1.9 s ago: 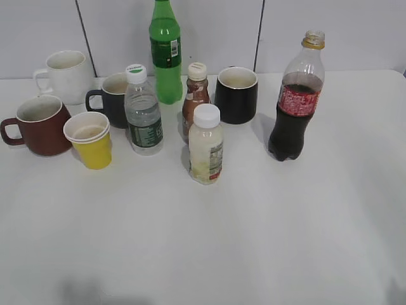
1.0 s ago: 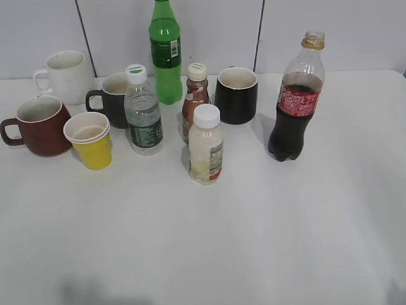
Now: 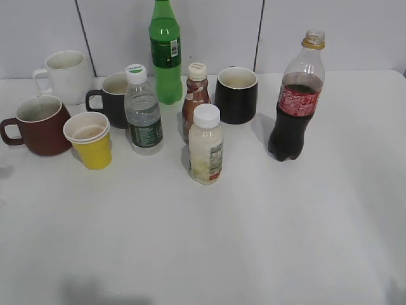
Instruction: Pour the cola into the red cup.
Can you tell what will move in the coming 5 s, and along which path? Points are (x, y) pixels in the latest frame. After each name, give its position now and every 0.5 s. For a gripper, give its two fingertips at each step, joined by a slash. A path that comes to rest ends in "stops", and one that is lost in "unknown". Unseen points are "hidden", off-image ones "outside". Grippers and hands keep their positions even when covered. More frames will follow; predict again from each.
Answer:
dark red mug: (41, 126) (41, 126) (41, 126) (34, 98) (28, 69) (31, 54) (46, 56) (60, 58) (138, 82) (193, 85) (208, 91)
cola bottle with red label: (297, 100) (297, 100) (297, 100) (297, 100) (297, 100) (297, 99) (297, 98) (296, 96) (296, 76) (290, 53) (293, 36)
robot's left gripper: outside outside/(5, 137) outside/(17, 135) (14, 124)/(17, 124) outside outside/(1, 27) (20, 28)/(22, 29) (25, 34)/(28, 35) (111, 64)/(114, 65) (164, 56)/(166, 57) (180, 64)/(182, 65)
robot's right gripper: outside outside outside outside outside (335, 114)/(371, 108) (288, 108)/(320, 100) (272, 86)/(294, 80) (267, 80)/(289, 59) (258, 59)/(271, 25) (259, 38)/outside

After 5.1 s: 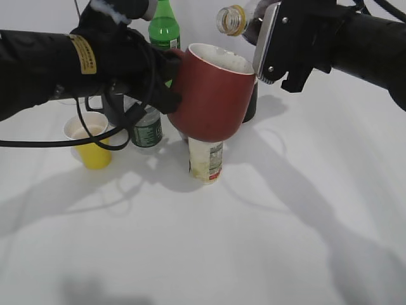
dark red mug: (209, 92) (209, 89) (209, 85) (209, 80) (202, 68) (141, 29) (17, 58) (32, 109) (39, 128) (41, 133) (41, 134)
cola bottle with red label: (294, 33) (293, 28) (293, 22) (293, 18) (291, 21) (292, 48) (329, 67) (324, 64) stops
robot's left gripper: (180, 64)/(182, 66) (180, 65)/(182, 67) (180, 65)/(182, 66) (179, 54)/(181, 56) (180, 49)/(182, 51) outside outside (6, 105)/(8, 105) (15, 122)/(17, 122) (16, 121)/(21, 122) (12, 128)/(22, 129)
robot's right gripper: (259, 34)/outside (261, 28)/outside (261, 28)/outside (261, 25)/outside (254, 39)/(262, 0) (272, 23)/(300, 6) (299, 57)/(325, 48) (297, 54)/(323, 45) stops

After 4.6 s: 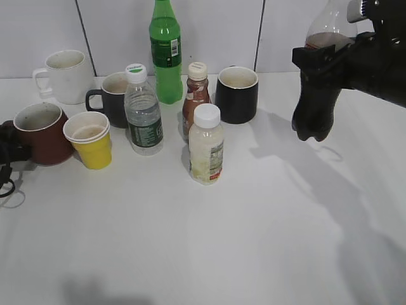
cola bottle with red label: (324, 64) (324, 64) (323, 65) (310, 83) (305, 98) (304, 102) stops
robot's left gripper: (16, 126)/(21, 127) (10, 127)/(23, 128) outside/(12, 143) outside outside outside outside stops
robot's right gripper: (297, 54)/(323, 45) (296, 54)/(323, 45) (296, 54)/(323, 45) (284, 76)/(308, 69) (279, 86)/(311, 77) outside (381, 14)/outside (360, 84)/(400, 70) outside outside outside

